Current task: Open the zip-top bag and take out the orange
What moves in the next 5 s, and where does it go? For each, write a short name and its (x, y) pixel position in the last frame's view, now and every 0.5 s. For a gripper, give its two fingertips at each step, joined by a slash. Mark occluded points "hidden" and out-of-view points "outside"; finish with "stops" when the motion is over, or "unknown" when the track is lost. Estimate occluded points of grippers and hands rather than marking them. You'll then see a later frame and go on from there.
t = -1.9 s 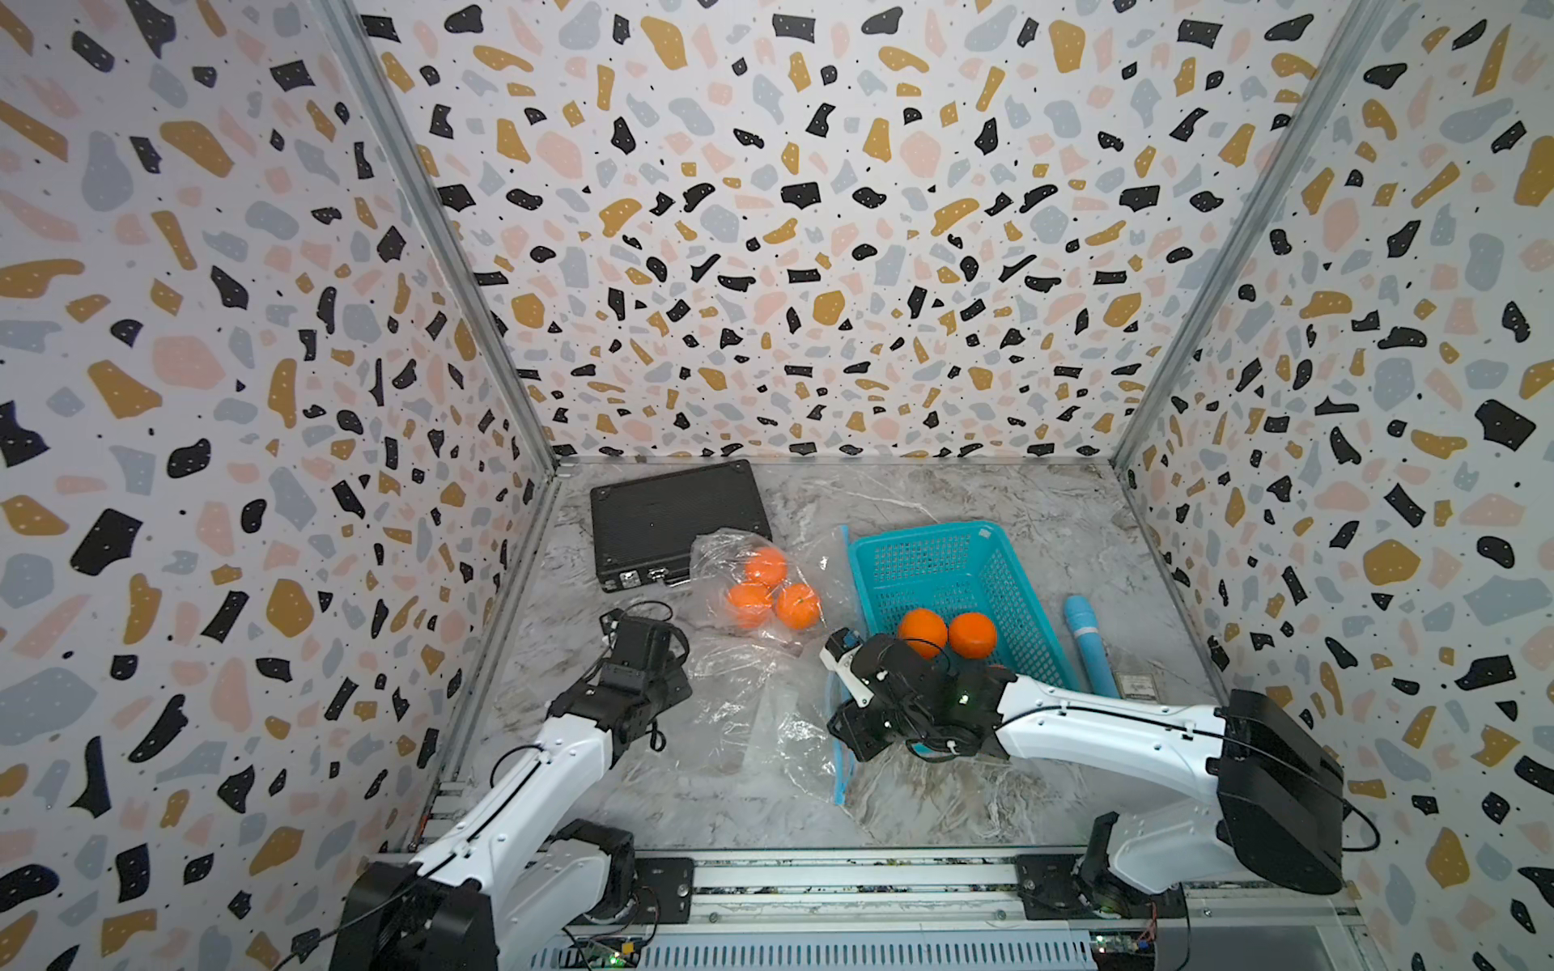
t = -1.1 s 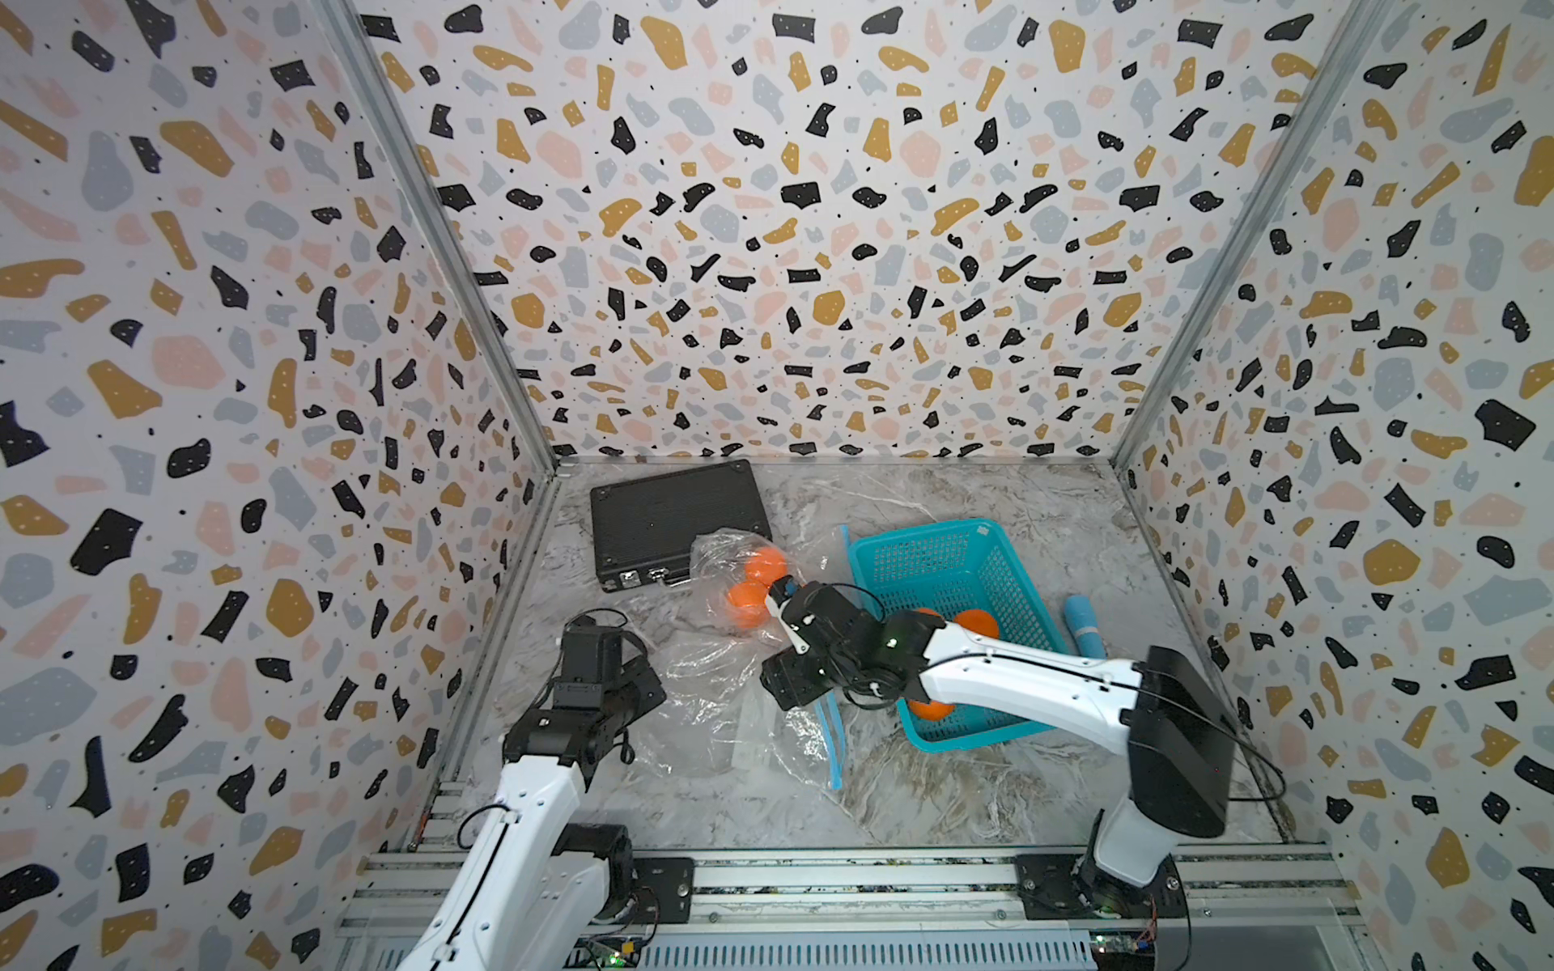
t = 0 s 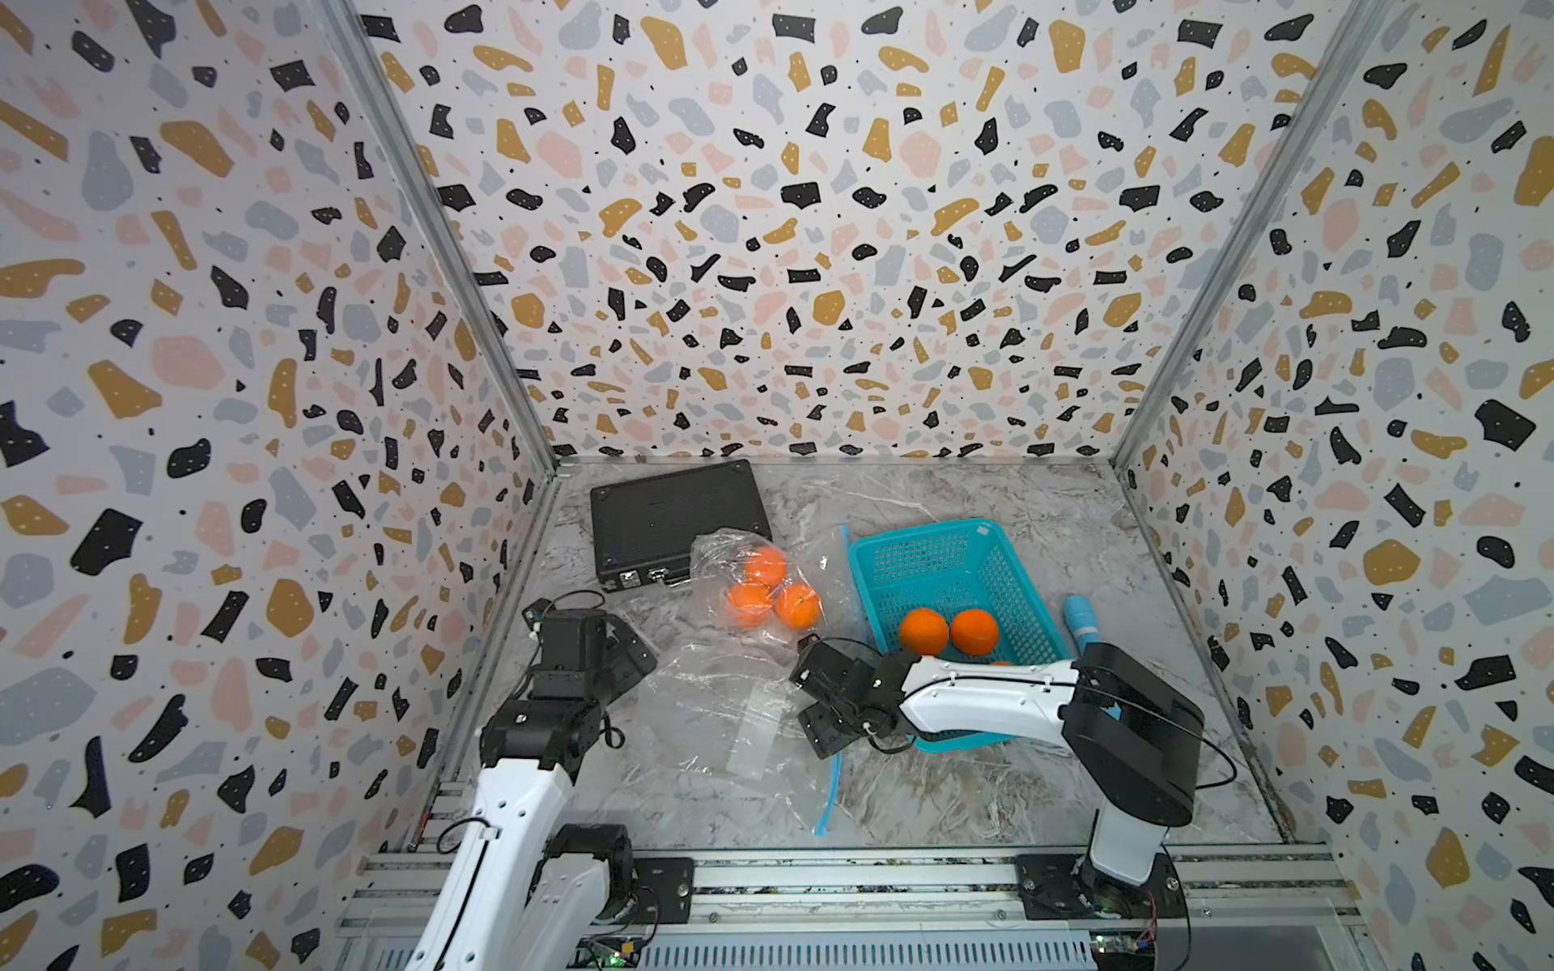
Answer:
clear zip-top bag with oranges: (772, 583) (772, 583) (772, 583) (778, 583) (778, 585) (774, 588) (760, 591) (747, 594) stops
empty clear zip-top bag: (743, 723) (732, 723) (743, 723) (743, 723) (743, 723) (741, 725) (721, 743) (711, 753) stops
teal basket with oranges: (957, 631) (958, 631) (965, 628) (986, 624) stops
robot's left gripper: (574, 688)/(634, 644) (654, 657)/(700, 619) (710, 638)/(759, 610) (751, 626)/(801, 604) (697, 620)/(746, 589) (721, 644)/(770, 619) (681, 625)/(728, 594) (713, 654)/(762, 630) (734, 644)/(783, 622) (730, 637)/(782, 617) (766, 648)/(815, 631)
robot's right gripper: (813, 731)/(853, 706) (764, 713)/(803, 692) (804, 659)/(845, 644) (825, 636)/(866, 623) (819, 620)/(859, 606) (809, 602)/(849, 590) (755, 638)/(790, 622) (788, 627)/(826, 613) (803, 638)/(841, 629) (796, 615)/(799, 615) (797, 586)/(800, 586)

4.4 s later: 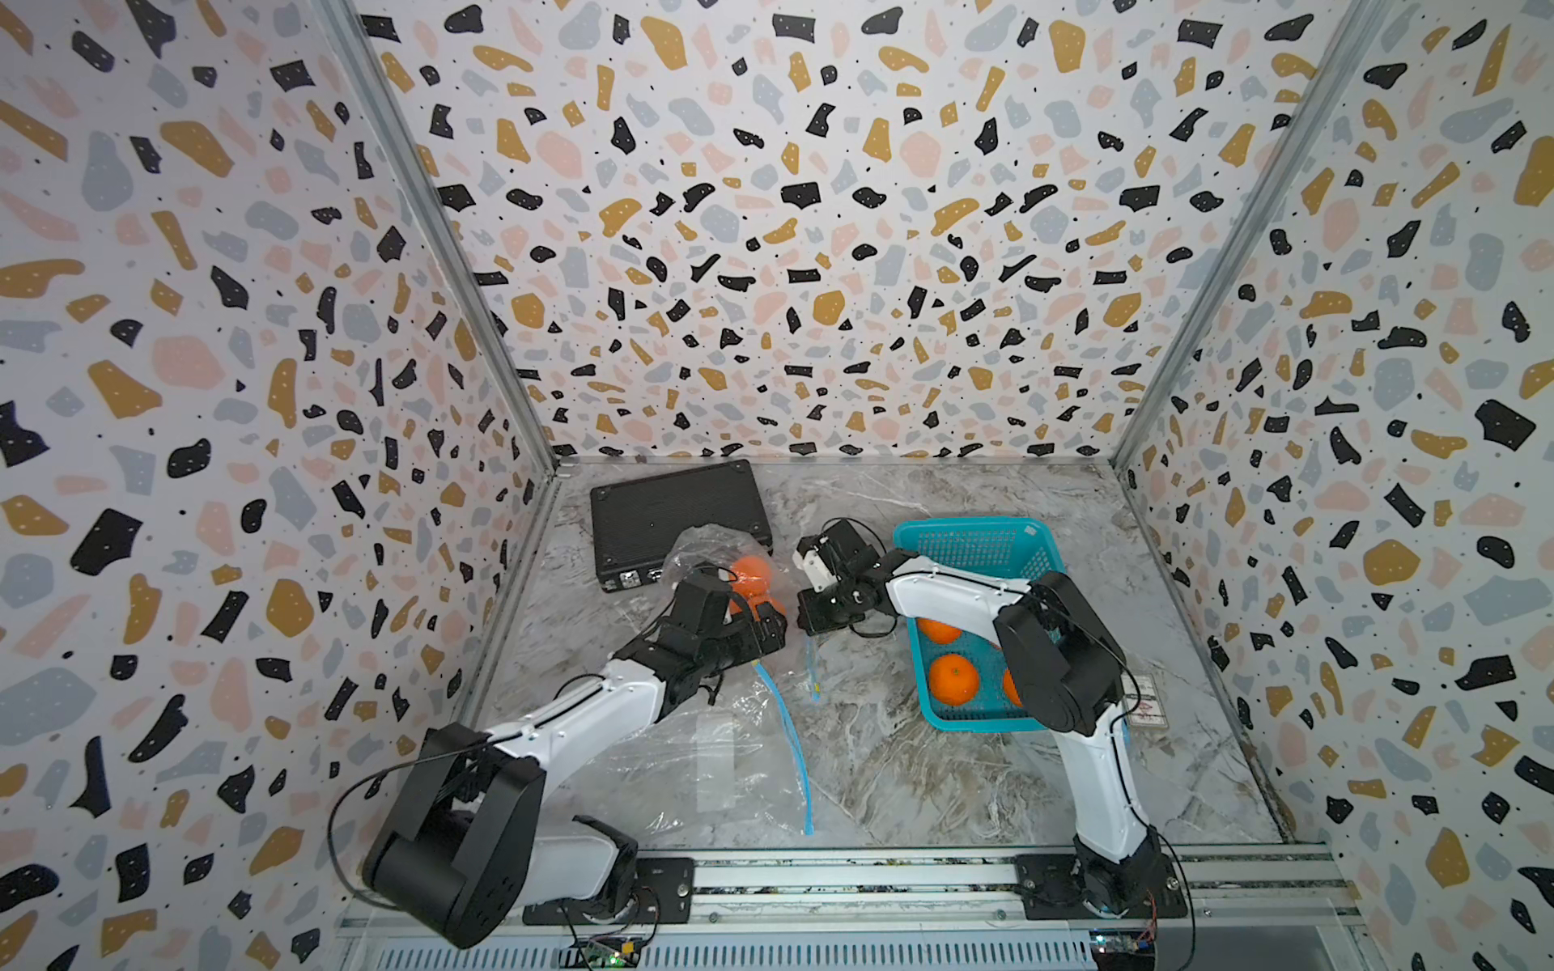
robot's left gripper: (733, 642)/(784, 622) (755, 637)/(804, 619) (799, 671)/(840, 640) (809, 674)/(846, 639) (835, 653)/(843, 646) (839, 640)/(841, 638) (841, 638)/(844, 636) (811, 632)/(814, 630) (809, 624)/(811, 622) (806, 618)/(807, 616) (809, 611)/(811, 609)
robot's right gripper: (798, 624)/(803, 623) (794, 586)/(797, 585) (804, 579)/(808, 579) (812, 580)/(816, 580) (821, 593)/(825, 593) (823, 587)/(827, 587) (831, 563)/(850, 561) (843, 598)/(873, 550) (808, 633)/(816, 568) (808, 602)/(819, 540) (801, 575)/(801, 574)

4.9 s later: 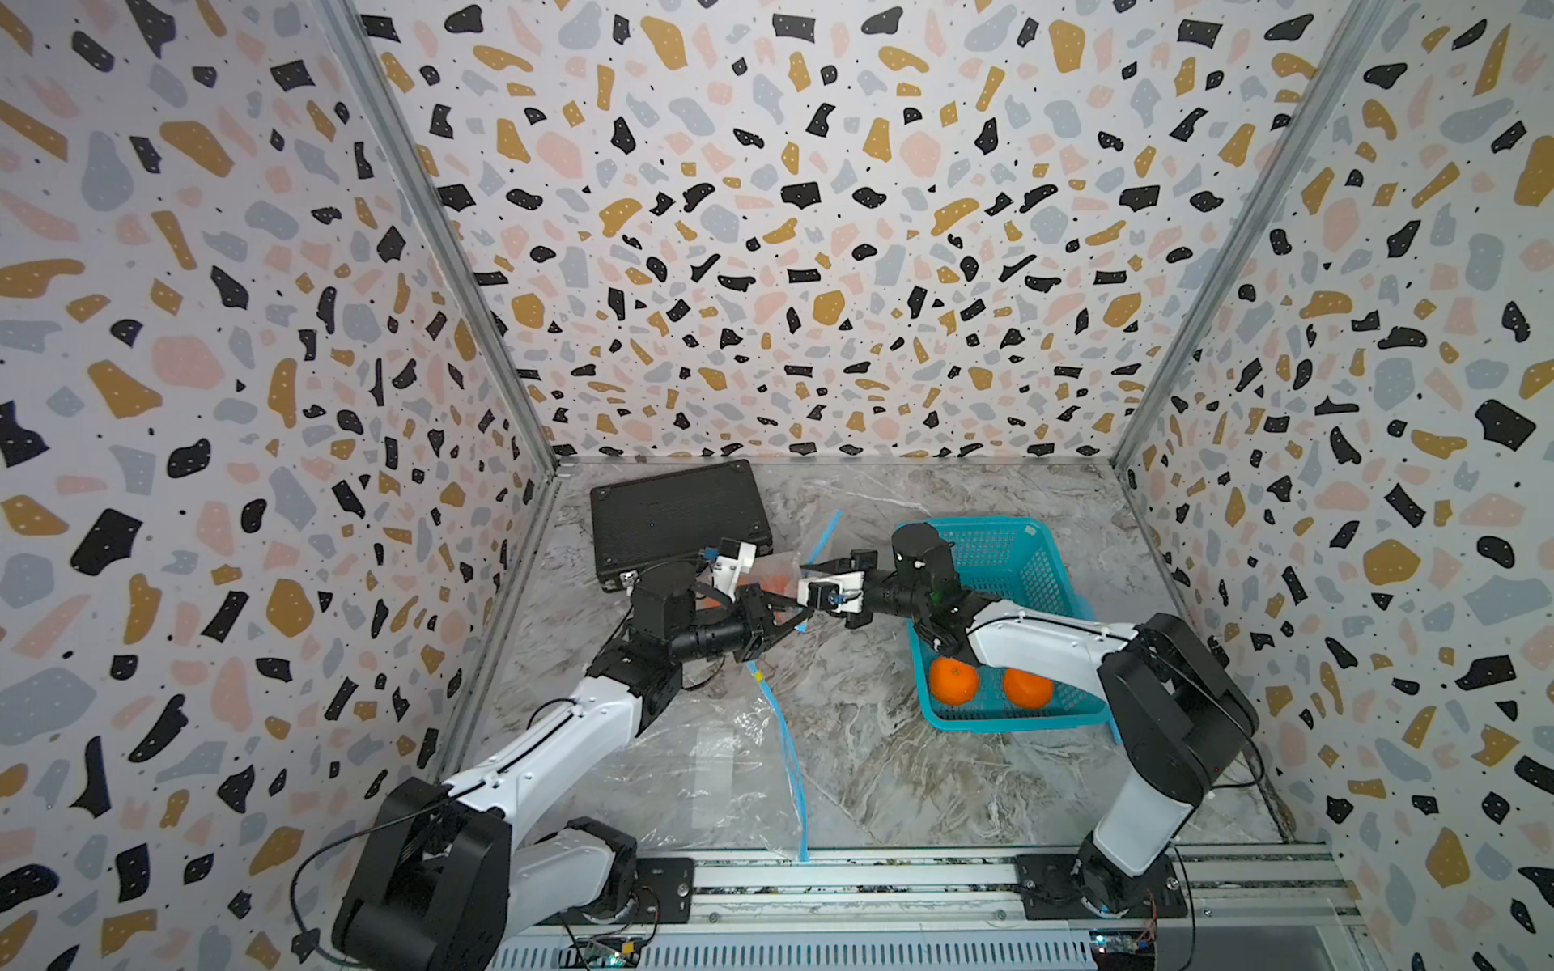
robot's left gripper: (811, 612)/(812, 610) (790, 613)/(802, 595) (806, 643)/(813, 626) (811, 639)/(816, 625) (798, 621)/(801, 604) (830, 632)/(831, 619) (825, 622)/(824, 608) (835, 639)/(837, 632) (820, 632)/(822, 627) (814, 638)/(815, 636) (805, 637)/(806, 635)
robot's right gripper: (802, 589)/(804, 565) (819, 579)/(820, 577) (829, 584)/(829, 582) (831, 587)/(831, 585) (832, 594)/(832, 591) (831, 594)/(832, 592) (832, 594)/(833, 592) (833, 599)/(833, 597) (831, 600)/(832, 598) (830, 604)/(832, 596) (810, 640)/(815, 604)

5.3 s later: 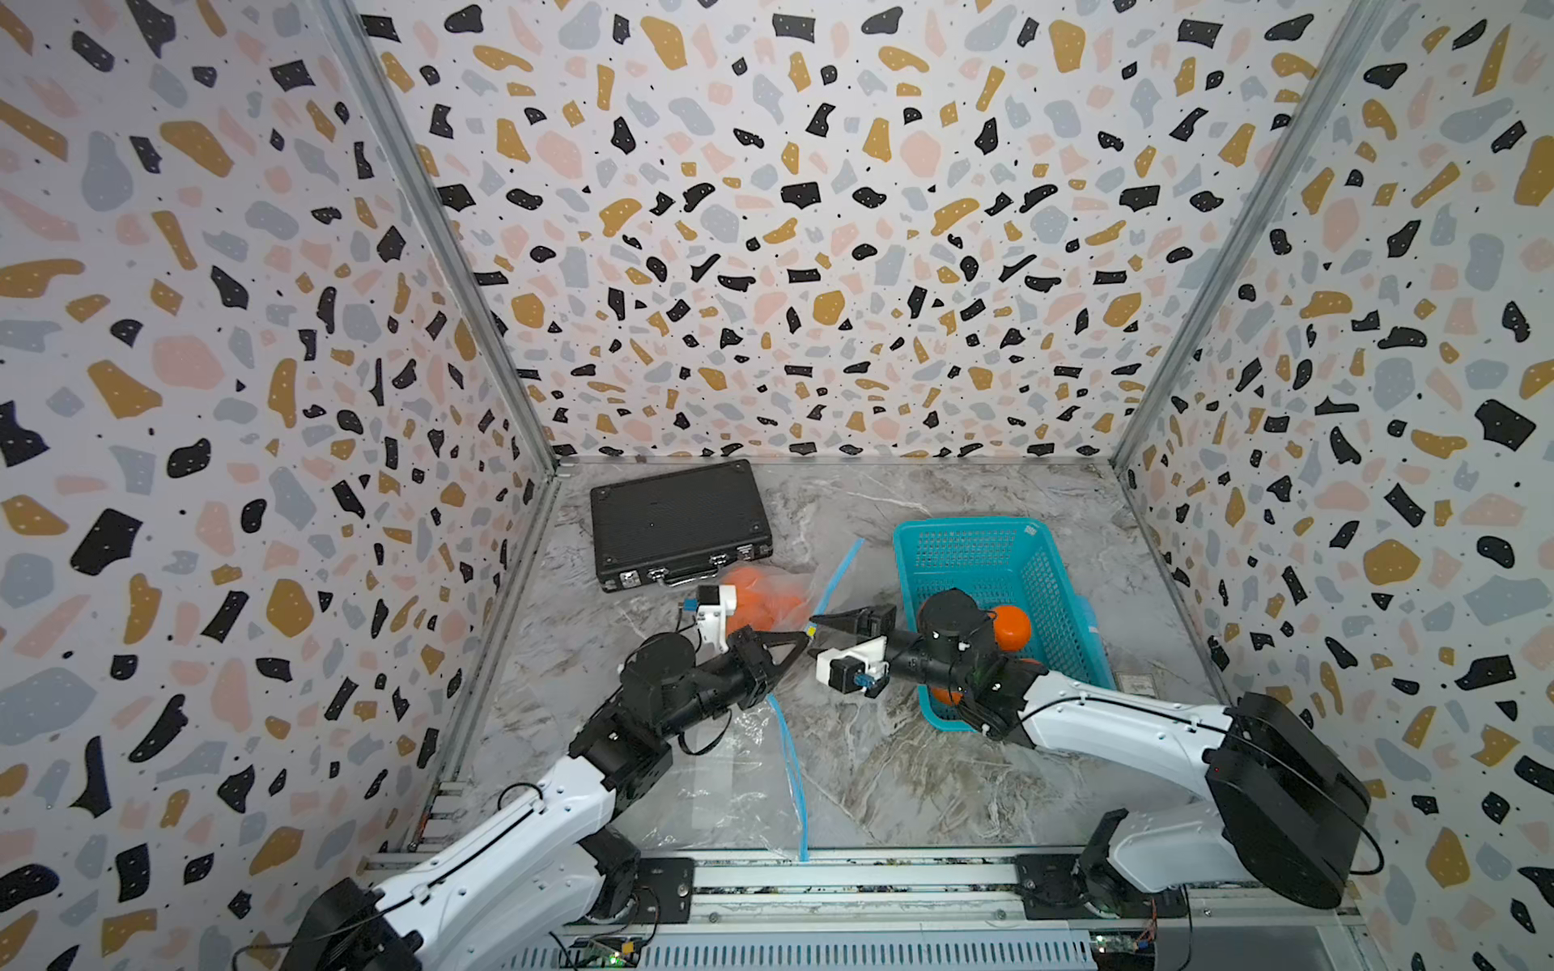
robot's left gripper: (805, 639)/(806, 637) (810, 641)/(811, 639) (778, 618)/(778, 617) (777, 637)/(784, 607) (798, 635)/(801, 617) (803, 637)/(805, 629) (819, 633)/(819, 631) (803, 634)/(805, 616) (815, 623)/(815, 622) (807, 626)/(807, 625) (795, 635)/(796, 625)
robot's right gripper: (809, 650)/(812, 619) (808, 637)/(809, 631) (812, 613)/(813, 606) (803, 629)/(804, 622) (799, 629)/(799, 622) (800, 629)/(800, 622) (817, 631)/(818, 625) (810, 639)/(810, 632) (814, 641)/(814, 634) (818, 633)/(818, 627) (818, 624)/(818, 617)

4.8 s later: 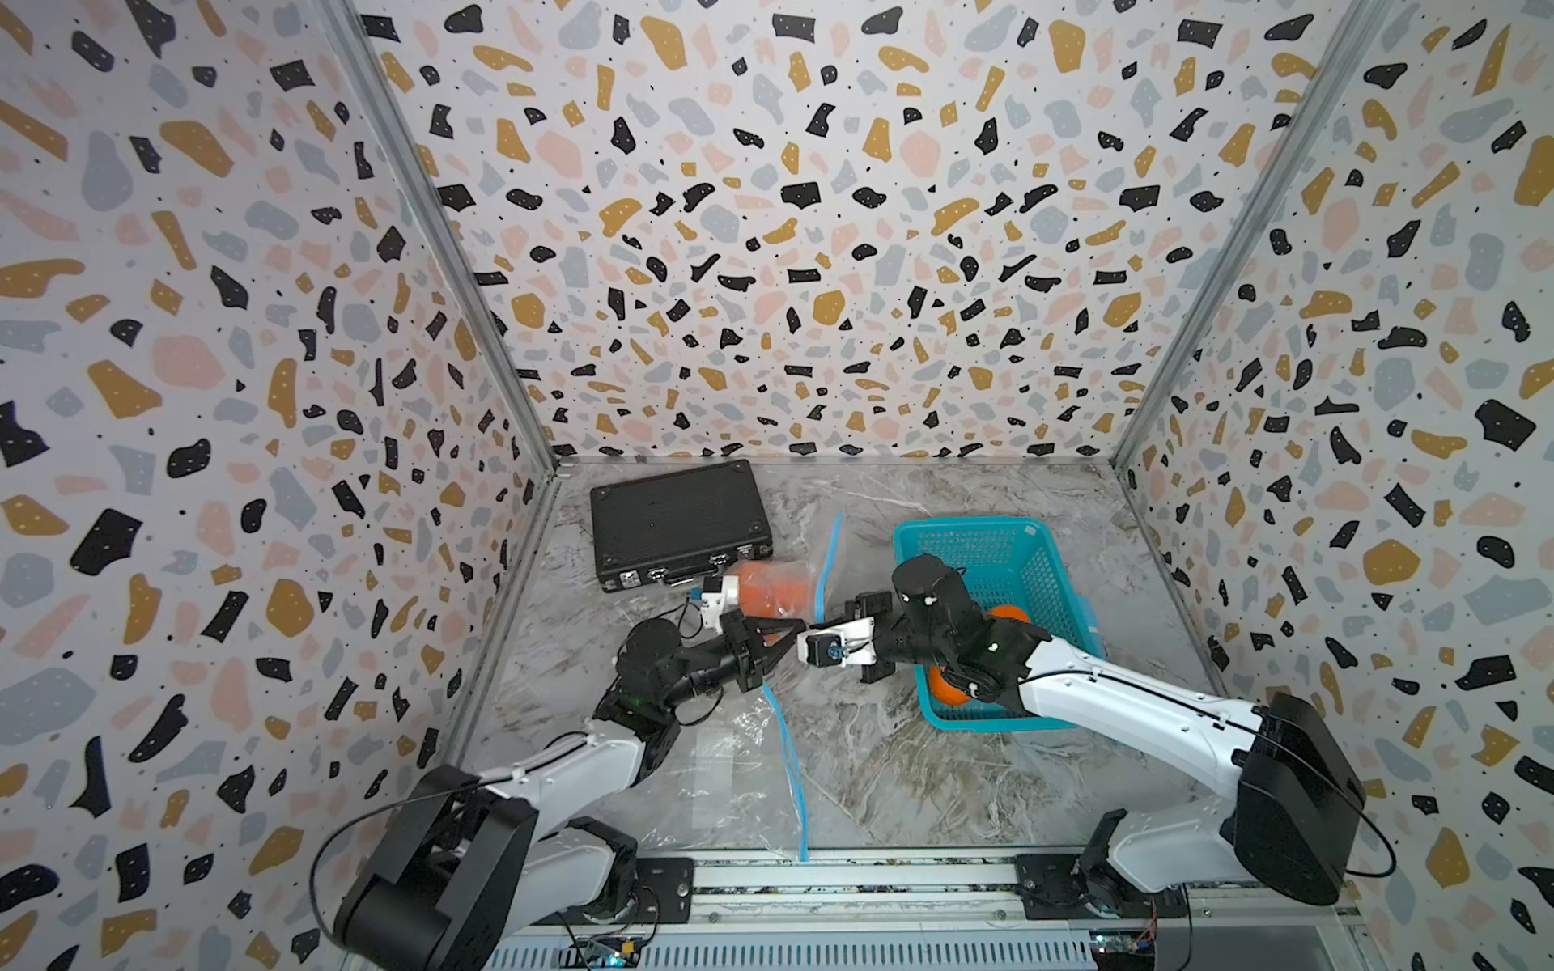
robot's left gripper: (802, 627)/(802, 625) (793, 644)/(795, 615) (807, 635)/(808, 619) (814, 628)/(814, 622) (817, 623)/(817, 621) (811, 617)/(810, 615) (814, 627)/(813, 606) (826, 611)/(826, 609) (829, 605)/(829, 604) (831, 610)/(831, 609) (827, 624)/(823, 600)

